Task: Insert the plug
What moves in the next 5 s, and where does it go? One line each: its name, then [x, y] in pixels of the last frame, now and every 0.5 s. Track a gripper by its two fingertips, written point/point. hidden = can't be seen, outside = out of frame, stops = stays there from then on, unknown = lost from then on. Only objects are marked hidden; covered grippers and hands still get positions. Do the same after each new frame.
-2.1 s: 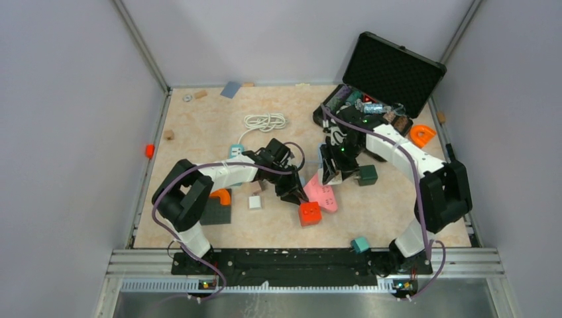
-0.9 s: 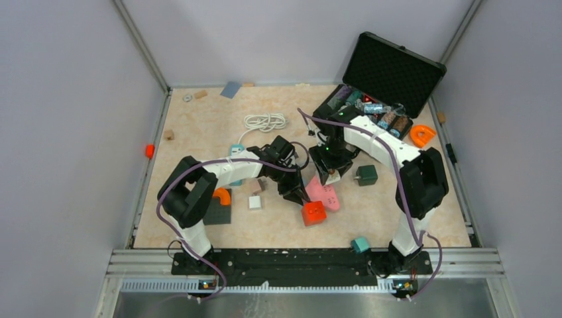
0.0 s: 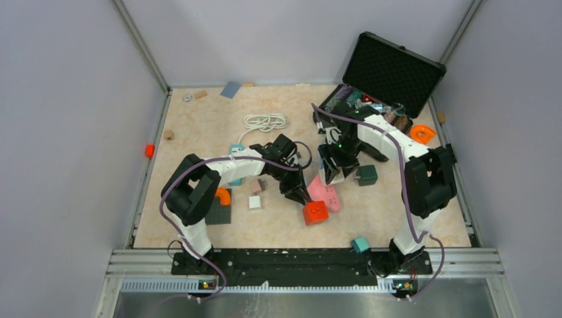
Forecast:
white cube adapter: [334, 176] [334, 176] [335, 177] [335, 177] [335, 178] [334, 178] [334, 178] [334, 178] [326, 172] stops
robot's right gripper: [328, 184]/[341, 180] [329, 187]/[341, 184] [329, 186]/[341, 183] [328, 186]/[340, 182] [328, 187]/[340, 181] [327, 189]/[339, 184] [326, 190]/[339, 186] [324, 187]/[338, 183] [315, 178]/[333, 172] [314, 166]/[331, 161] [317, 172]/[330, 168]

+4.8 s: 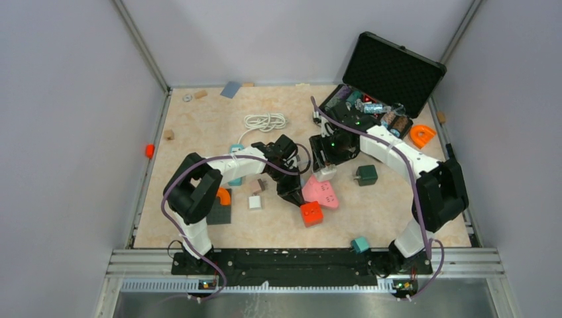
robot's left gripper: [302, 205]/[304, 204] [302, 205]/[304, 204] [303, 205]/[305, 204] [305, 204]/[305, 203] [306, 202]/[307, 202] [306, 201]/[306, 201] [285, 196]/[298, 193] [288, 170]/[307, 167] [285, 177]/[308, 172] [283, 176]/[305, 171] [280, 174]/[303, 169]
robot's right gripper: [316, 170]/[330, 165] [317, 172]/[330, 168] [316, 173]/[329, 168] [318, 175]/[332, 170] [318, 176]/[331, 171] [319, 174]/[333, 170] [329, 161]/[352, 160] [346, 159]/[366, 163] [322, 176]/[341, 173] [321, 175]/[333, 171] [318, 177]/[330, 173]

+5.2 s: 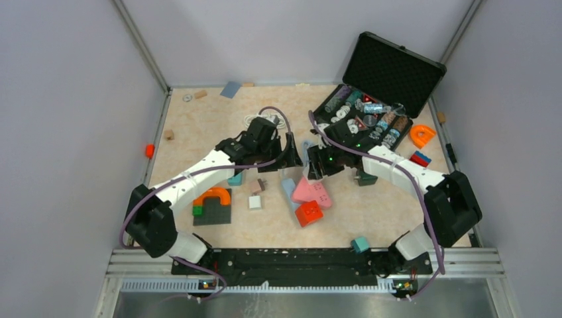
dark green cube plug: [367, 175] [367, 175] [367, 175] [362, 181] [357, 188] [351, 195] [358, 191] [365, 187] [332, 181] [294, 175] [295, 171]
robot's left gripper: [279, 168]/[302, 164] [291, 155]/[314, 154] [314, 156]/[337, 164] [320, 162]/[340, 174] [332, 161]/[350, 174] [348, 168]/[366, 185] [342, 181]/[356, 202] [348, 185]/[357, 199] [342, 146]/[354, 159] [289, 154]/[304, 165] [288, 163]/[302, 175]
robot's right gripper: [311, 177]/[323, 173] [321, 162]/[342, 162] [362, 163]/[384, 170] [351, 173]/[366, 177] [340, 191]/[360, 192] [363, 172]/[382, 182] [368, 183]/[386, 197] [369, 181]/[388, 195] [361, 147]/[379, 158] [323, 138]/[341, 140] [297, 163]/[311, 160]

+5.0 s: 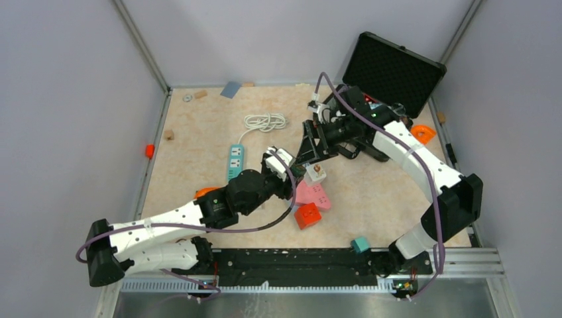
dark green cube plug: [295, 170] [285, 157] [288, 140] [293, 136] [293, 142] [291, 145] [287, 150] [291, 161] [299, 168] [309, 170] [318, 182]
robot's left gripper: [288, 164]/[303, 176] [283, 153]/[296, 167] [278, 123]/[289, 137] [291, 129]/[300, 143] [292, 131]/[299, 144] [294, 135]/[300, 148] [280, 143]/[296, 157] [289, 156]/[304, 172] [291, 158]/[305, 173] [277, 153]/[303, 175] [267, 163]/[290, 172]
robot's right gripper: [295, 163]/[309, 162] [288, 150]/[304, 157] [294, 120]/[305, 133] [295, 105]/[306, 118] [289, 128]/[299, 138] [292, 130]/[292, 130] [307, 135]/[318, 133] [296, 155]/[305, 141] [287, 168]/[292, 162] [299, 164]/[306, 155] [318, 183]/[323, 170]

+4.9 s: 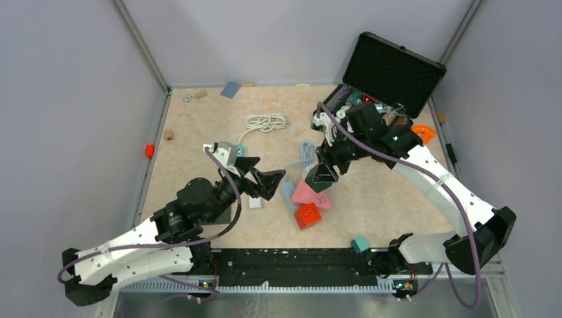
red cube adapter: [308, 215] [302, 215] [297, 214] stops
dark green cube plug: [319, 179] [317, 189] [315, 198] [313, 207] [315, 209] [318, 206] stops
robot's left gripper: [262, 158]/[285, 170] [277, 180]/[298, 178] [280, 200]/[299, 189] [288, 182]/[307, 173] [282, 181]/[302, 175] [277, 198]/[297, 190] [280, 204]/[296, 198] [283, 205]/[299, 199] stops
robot's right gripper: [314, 178]/[319, 166] [331, 194]/[334, 179] [331, 215]/[332, 200] [308, 217]/[307, 202] [319, 212]/[318, 197] [322, 210]/[320, 194] [317, 209]/[314, 193] [318, 212]/[315, 197] stops

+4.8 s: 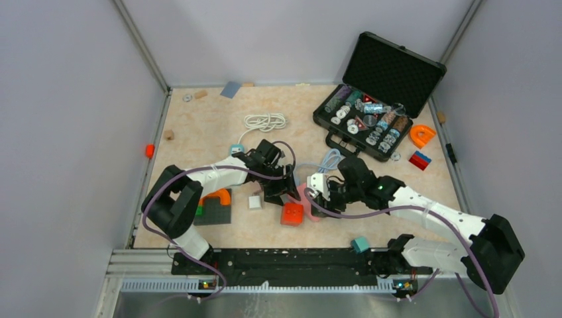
robot's left gripper: [284, 203]/[299, 198] [285, 203]/[300, 199] [285, 203]/[299, 198] [285, 202]/[300, 197] [284, 200]/[300, 196] [286, 197]/[302, 192] [289, 196]/[301, 192] [288, 194]/[299, 191] [292, 194]/[300, 192] stops
robot's right gripper: [319, 211]/[319, 196] [318, 211]/[319, 196] [317, 211]/[319, 196] [317, 210]/[320, 196] [316, 208]/[319, 194] [323, 208]/[327, 194] [324, 205]/[329, 192] [321, 204]/[324, 190] [314, 203]/[318, 189] [309, 205]/[312, 190] [309, 205]/[313, 190]

